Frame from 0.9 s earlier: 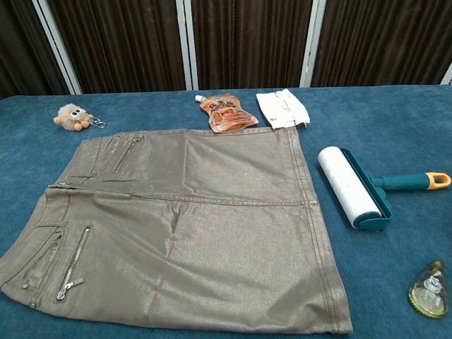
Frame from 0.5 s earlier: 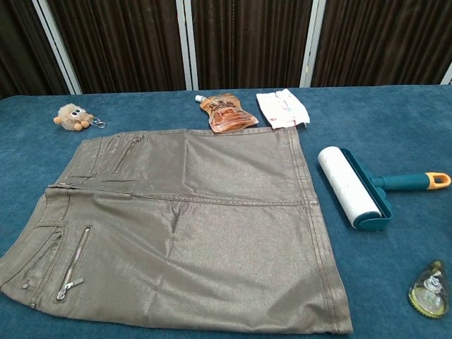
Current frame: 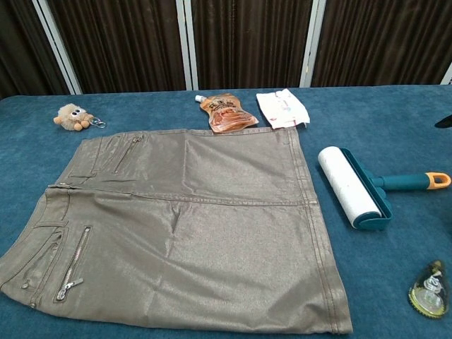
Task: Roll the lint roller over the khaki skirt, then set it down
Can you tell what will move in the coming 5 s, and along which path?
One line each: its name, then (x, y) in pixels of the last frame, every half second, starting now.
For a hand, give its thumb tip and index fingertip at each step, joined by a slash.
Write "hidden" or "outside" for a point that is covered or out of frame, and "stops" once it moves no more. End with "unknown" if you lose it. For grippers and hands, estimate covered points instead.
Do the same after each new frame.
teal lint roller: (369, 186) (369, 186) (369, 186) (365, 178) (333, 157) (254, 184) (215, 227) (272, 192) (266, 202) (208, 245) (259, 211)
right robot hand: (451, 180)/(435, 126) (426, 191)/(383, 145) (403, 192)/(366, 160) (397, 174)/(376, 159) (365, 148)/(347, 139) (290, 158)/(269, 149) (249, 193)/(228, 185) (301, 163)/(282, 157) (295, 172)/(276, 167) (237, 209)/(216, 203) (288, 183)/(268, 177)

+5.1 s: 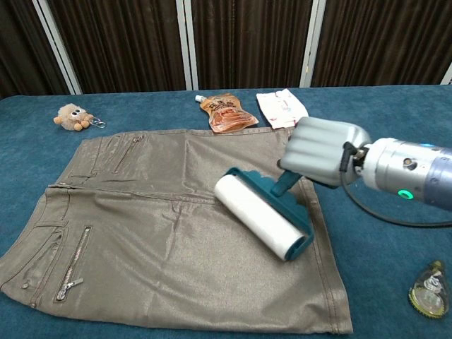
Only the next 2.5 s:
teal lint roller: (275, 201) (273, 211) (233, 244) (245, 238) (319, 192) (359, 174)
right robot hand: (304, 174)/(285, 168) (302, 183)/(282, 176) (262, 211)/(240, 202) (273, 208)/(252, 198) (350, 170)/(330, 161) (412, 168)/(364, 135)

